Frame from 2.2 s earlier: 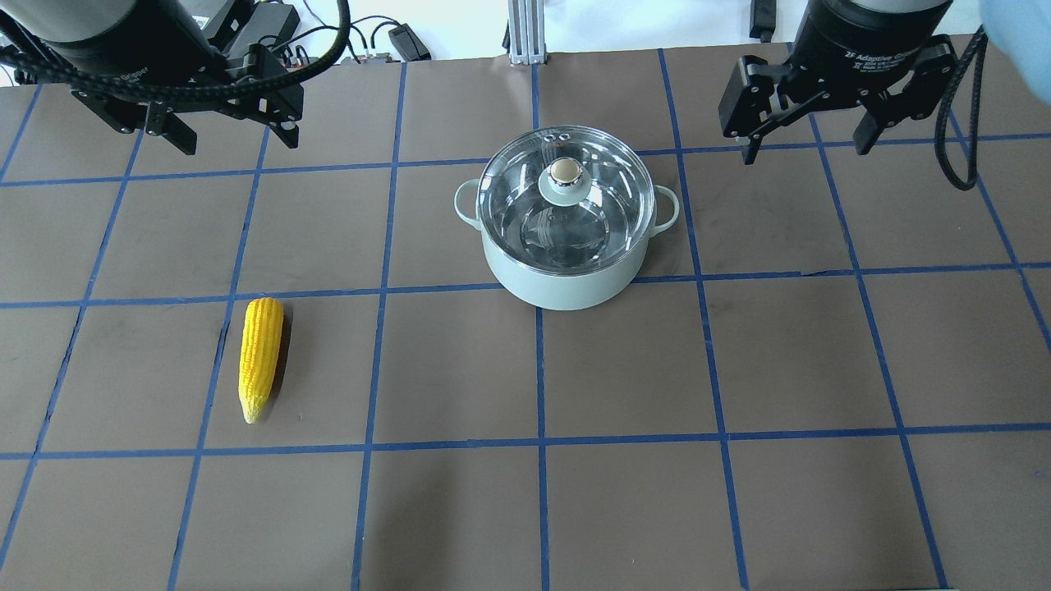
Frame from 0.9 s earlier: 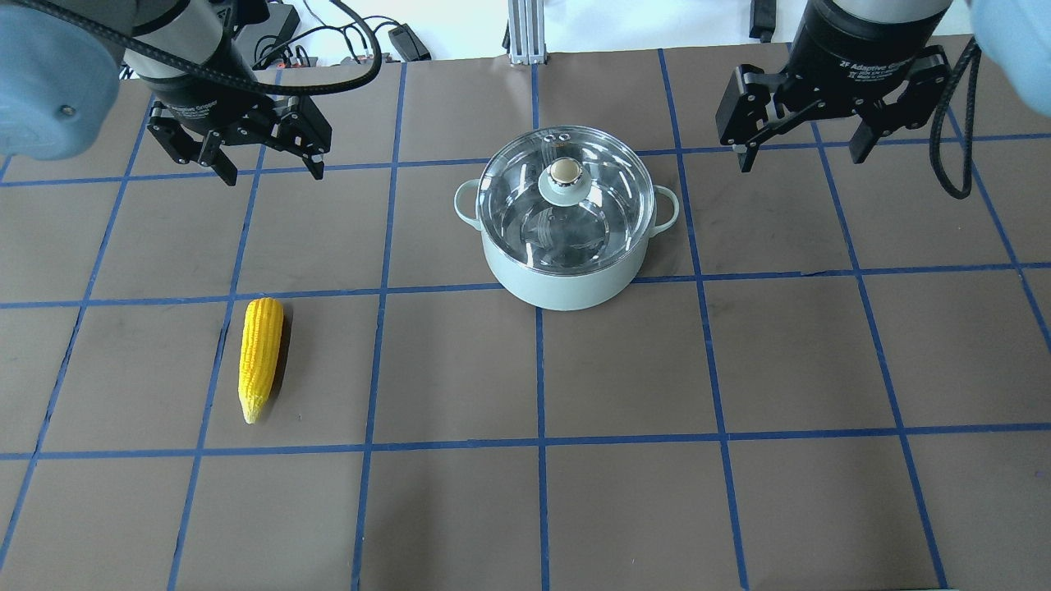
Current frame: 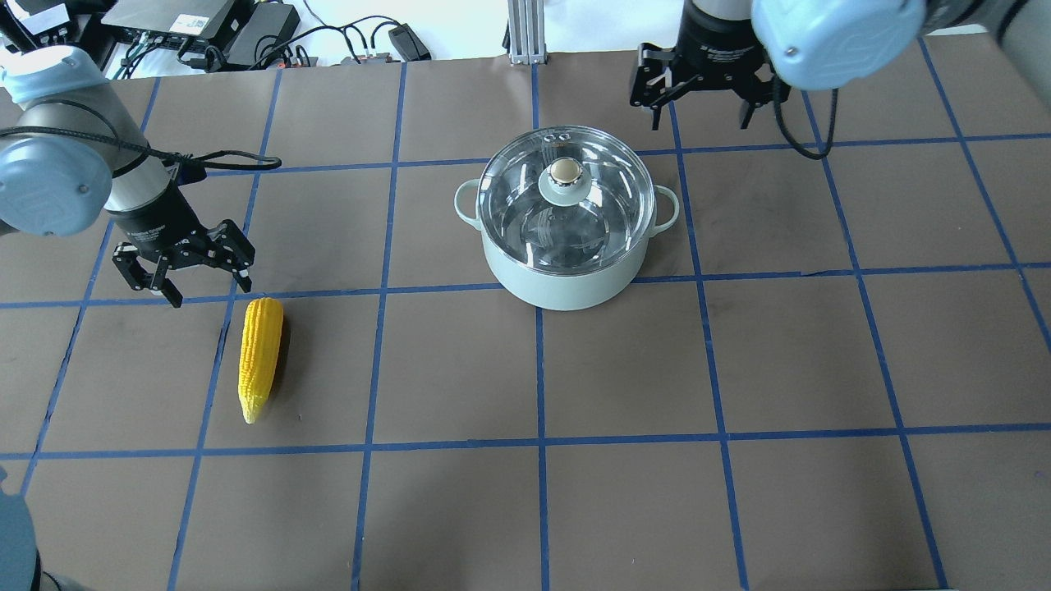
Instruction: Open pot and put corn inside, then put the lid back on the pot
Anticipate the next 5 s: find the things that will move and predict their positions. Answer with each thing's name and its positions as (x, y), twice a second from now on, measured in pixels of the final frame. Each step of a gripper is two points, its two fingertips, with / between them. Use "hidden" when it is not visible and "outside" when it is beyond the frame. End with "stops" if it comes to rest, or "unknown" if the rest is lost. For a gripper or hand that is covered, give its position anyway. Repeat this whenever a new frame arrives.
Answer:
yellow corn cob: (259, 358) (259, 358) (259, 358) (258, 357) (258, 340) (262, 301) (284, 262) (420, 221) (537, 188) (551, 193) (562, 196)
glass pot lid with knob: (565, 199) (565, 199) (565, 199) (565, 199) (581, 195) (624, 185) (672, 177) (755, 186) (823, 194) stops
robot's left gripper: (182, 302)/(246, 287) (216, 333)/(274, 322) (239, 358)/(293, 348) (256, 360)/(284, 355) (250, 352)/(271, 348) (232, 307)/(255, 303) (312, 228)/(337, 226) (437, 184)/(462, 182) (527, 175)/(551, 172) (539, 182)/(561, 178) (549, 185)/(571, 180)
robot's right gripper: (668, 125)/(750, 123) (569, 158)/(638, 163) (550, 179)/(614, 187) (551, 180)/(604, 186) (560, 178)/(595, 182) (584, 150)/(624, 153) (745, 159)/(793, 157) (806, 167)/(856, 164) stops

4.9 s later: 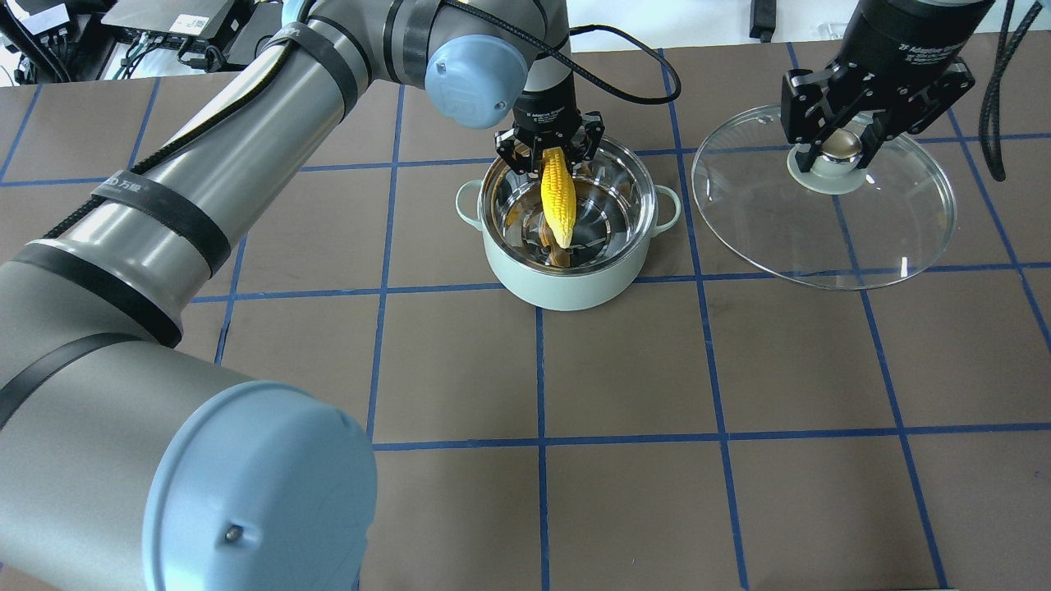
glass pot lid with knob: (823, 195) (823, 195) (822, 195) (818, 192) (806, 182) (713, 168) (618, 182) (595, 190) (580, 197) (568, 202) (568, 202)
robot's left gripper: (545, 184)/(567, 179) (560, 188)/(582, 182) (556, 189)/(588, 180) (550, 188)/(593, 175) (540, 167)/(599, 150) (468, 118)/(542, 93) (245, 120)/(340, 113) (219, 144)/(312, 137) (227, 147)/(318, 145) (232, 165)/(324, 161) (221, 162)/(313, 157)
robot's right gripper: (811, 166)/(862, 162) (811, 166)/(862, 162) (809, 166)/(860, 162) (809, 166)/(861, 162) (801, 158)/(852, 155) (709, 140)/(754, 137) (604, 158)/(643, 161) (576, 166)/(612, 172) (567, 177)/(601, 184) (561, 183)/(595, 191) (560, 184)/(594, 191)

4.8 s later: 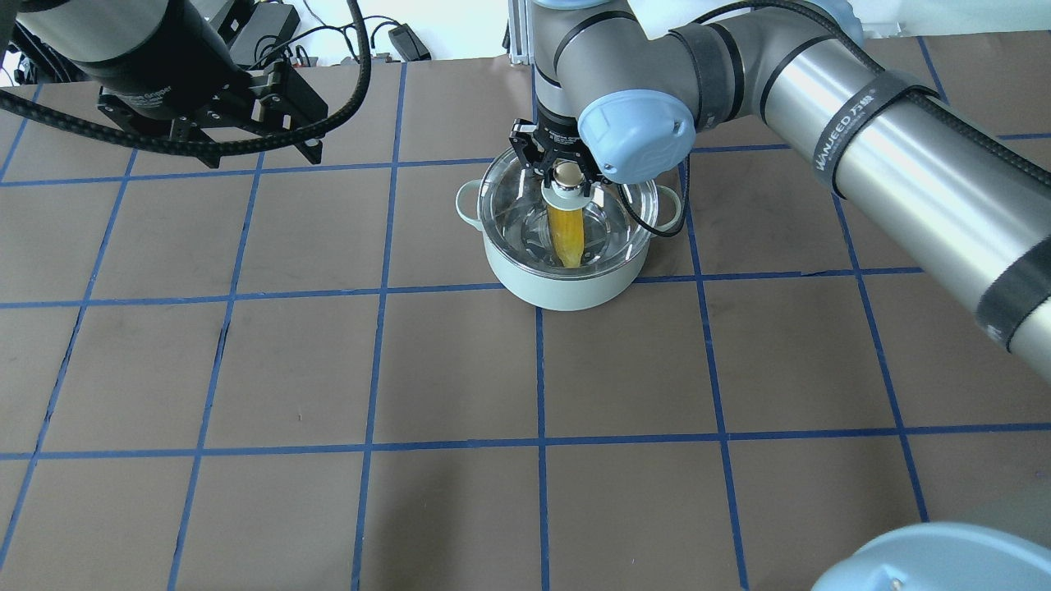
robot's right gripper: (560, 184)/(594, 192) (560, 184)/(594, 191) (560, 185)/(594, 191) (558, 180)/(592, 187) (559, 181)/(593, 187) (561, 185)/(595, 191) (562, 185)/(596, 191) (568, 184)/(602, 189) (561, 174)/(614, 182) (576, 145)/(658, 155) (623, 183)/(720, 190)

